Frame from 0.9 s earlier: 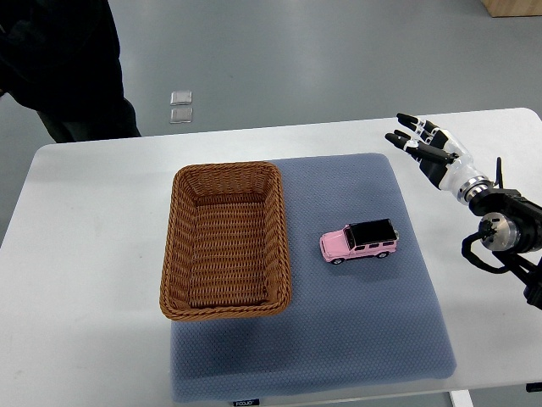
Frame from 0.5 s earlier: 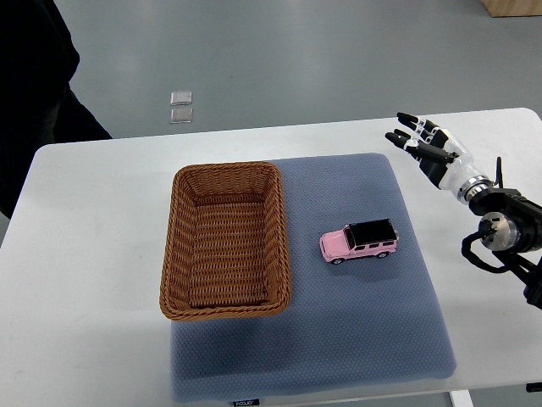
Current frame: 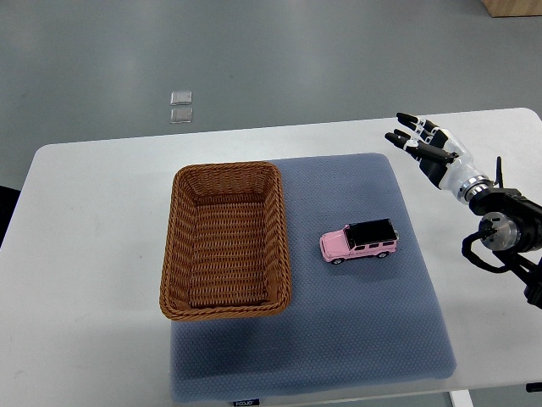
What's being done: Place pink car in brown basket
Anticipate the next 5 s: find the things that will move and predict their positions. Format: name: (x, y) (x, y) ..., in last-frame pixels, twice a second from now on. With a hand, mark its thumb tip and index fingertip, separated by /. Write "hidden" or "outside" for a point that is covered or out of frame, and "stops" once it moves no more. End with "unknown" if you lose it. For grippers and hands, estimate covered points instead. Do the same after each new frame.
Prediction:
pink toy car: (359, 242) (359, 242) (359, 242) (359, 242) (360, 242) (362, 241) (365, 241) (367, 233) (320, 202) (257, 215) (245, 221)
white and black robot hand: (386, 136)/(397, 115) (380, 138)/(390, 114) (390, 175)/(385, 142) (394, 214)/(372, 177) (380, 236)/(347, 205) (378, 242)/(348, 214) (375, 248)/(350, 222) (371, 245)/(350, 221) (326, 215)/(304, 191) (267, 226)/(241, 205) (262, 235)/(233, 207)

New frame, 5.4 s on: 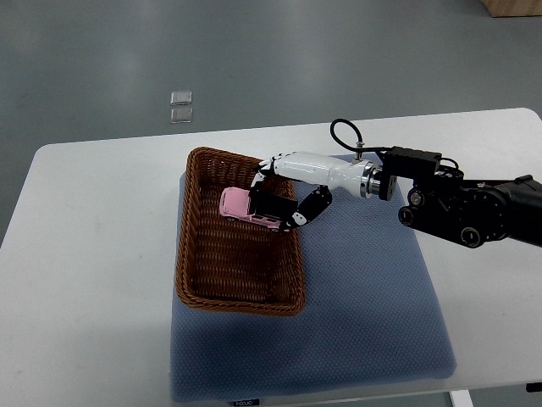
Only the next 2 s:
pink toy car: (258, 209) (251, 198) (230, 216) stops
brown wicker basket: (240, 233) (229, 241) stops
white and black robot hand: (281, 227)/(252, 189) (279, 216)/(248, 176) (268, 225)/(236, 192) (320, 190)/(309, 159) (373, 154)/(383, 126)

